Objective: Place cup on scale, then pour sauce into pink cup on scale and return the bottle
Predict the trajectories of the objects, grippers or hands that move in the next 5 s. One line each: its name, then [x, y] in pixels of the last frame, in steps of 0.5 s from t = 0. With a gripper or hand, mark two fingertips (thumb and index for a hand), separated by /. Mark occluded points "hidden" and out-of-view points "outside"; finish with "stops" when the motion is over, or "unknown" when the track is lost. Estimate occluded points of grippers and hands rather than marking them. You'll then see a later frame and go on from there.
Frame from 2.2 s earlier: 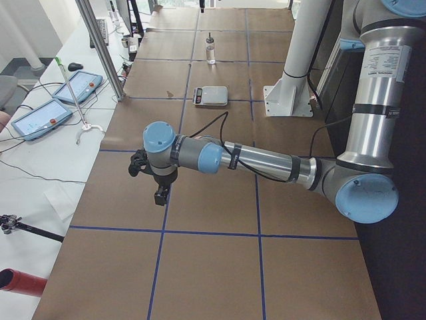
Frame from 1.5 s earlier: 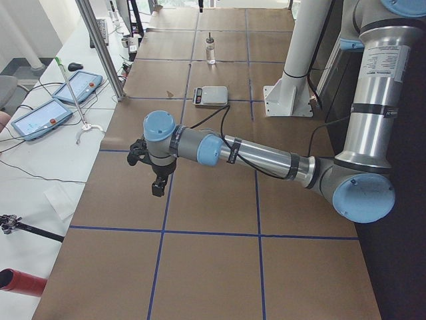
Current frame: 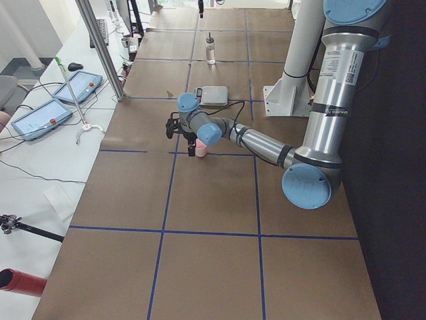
pink cup: [201, 147] [201, 147] [200, 141] [198, 135] [196, 128] [201, 92] [207, 87] [212, 87] stops
robot's left gripper: [193, 155]/[194, 140] [194, 158]/[195, 144] [196, 157]/[197, 142] [198, 155]/[198, 147] [198, 136]/[198, 136] [203, 95]/[203, 94] [210, 91]/[210, 91] [214, 91]/[214, 90] [213, 82]/[211, 71] [186, 79]/[186, 66] [166, 104]/[171, 90]
robot's right gripper: [203, 19]/[202, 14] [203, 19]/[202, 14] [203, 19]/[202, 14] [203, 19]/[202, 14] [203, 19]/[202, 14] [202, 23]/[201, 20] [205, 26]/[204, 25] [211, 26]/[211, 25] [220, 30]/[220, 29] [224, 39]/[223, 37] [219, 52]/[219, 48]

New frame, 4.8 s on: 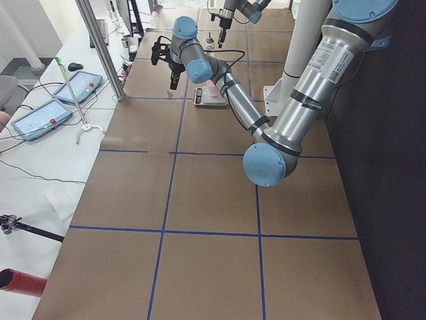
hand on the left: outside outside outside outside outside outside outside outside [6, 80]/[7, 85] [10, 66]/[11, 70] [14, 49]/[16, 54]
robot's left gripper: [174, 88]/[176, 75] [162, 114]/[168, 101] stops
robot's right gripper: [221, 48]/[221, 44] [217, 52]/[216, 47] [219, 54]/[218, 47] [217, 53]/[217, 46] [217, 54]/[217, 47] [216, 54]/[216, 47] [216, 56]/[215, 48] [214, 55]/[214, 47] [210, 55]/[211, 48] [208, 55]/[209, 48] [207, 54]/[207, 49]

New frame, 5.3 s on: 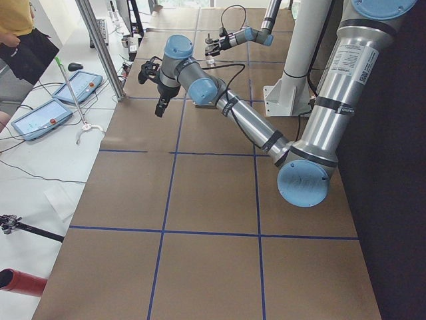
hand on the left: [17, 39]/[19, 43] [26, 52]/[30, 56] [36, 65]/[41, 69] [33, 69]/[38, 72] [26, 51]/[31, 52] [17, 26]/[23, 23] [27, 28]/[34, 26] [42, 34]/[48, 35] [46, 34]/[52, 33] [45, 32]/[50, 30] [43, 36]/[49, 37]
hand on the right: outside outside [36, 45]/[41, 46] [33, 48]/[38, 50] [38, 48]/[42, 51] [45, 46]/[49, 50] [47, 43]/[50, 48] [48, 39]/[51, 45] [47, 36]/[50, 42] stops
robot's right gripper: [206, 55]/[207, 49] [205, 58]/[204, 51] [204, 59]/[202, 53] [202, 59]/[201, 54] [202, 59]/[201, 53] [202, 58]/[201, 53] [201, 59]/[200, 53] [202, 63]/[200, 54] stops

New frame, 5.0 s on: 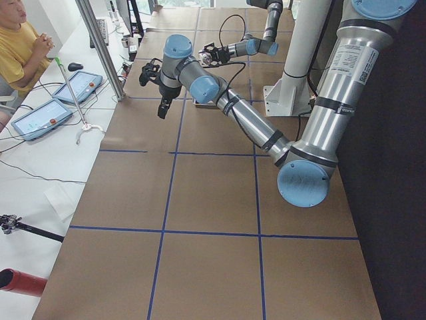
hand on the left: [43, 37]/[49, 37] [36, 48]/[43, 48] [29, 57]/[38, 58] [30, 58]/[39, 58] [31, 58]/[39, 59] stops
hand on the right: [45, 37]/[47, 43] [39, 45]/[38, 52] [33, 53]/[31, 60] [34, 54]/[31, 60] stops

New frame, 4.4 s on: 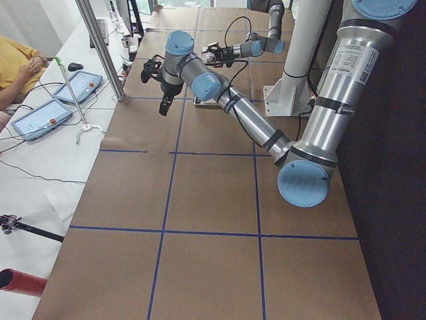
clear glass sauce bottle: [210, 58] [211, 54] [212, 51] [214, 47] [214, 48] [214, 49] [214, 49] [214, 51] stops
robot's right gripper: [206, 63]/[203, 53] [208, 64]/[205, 53] [210, 59]/[208, 52] [210, 53]/[209, 48] [210, 54]/[210, 49] [210, 55]/[210, 49] [210, 54]/[210, 49] [211, 55]/[211, 50] stops

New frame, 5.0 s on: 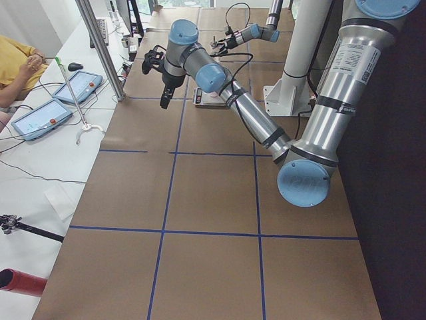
robot's left gripper: [164, 108]/[171, 93] [164, 108]/[171, 93] [164, 108]/[171, 93] [164, 109]/[171, 94] [165, 110]/[171, 95] [165, 111]/[171, 95] [165, 112]/[171, 97] [165, 119]/[171, 103] [165, 129]/[170, 113] [166, 159]/[175, 142] [164, 210]/[172, 188]
robot's right gripper: [214, 56]/[213, 49] [218, 57]/[217, 49] [223, 59]/[222, 52] [229, 59]/[227, 51] [231, 55]/[228, 47] [225, 51]/[224, 43] [216, 43]/[216, 37] [207, 34]/[206, 29] [205, 21]/[203, 15] [209, 12]/[207, 6] [212, 5]/outside

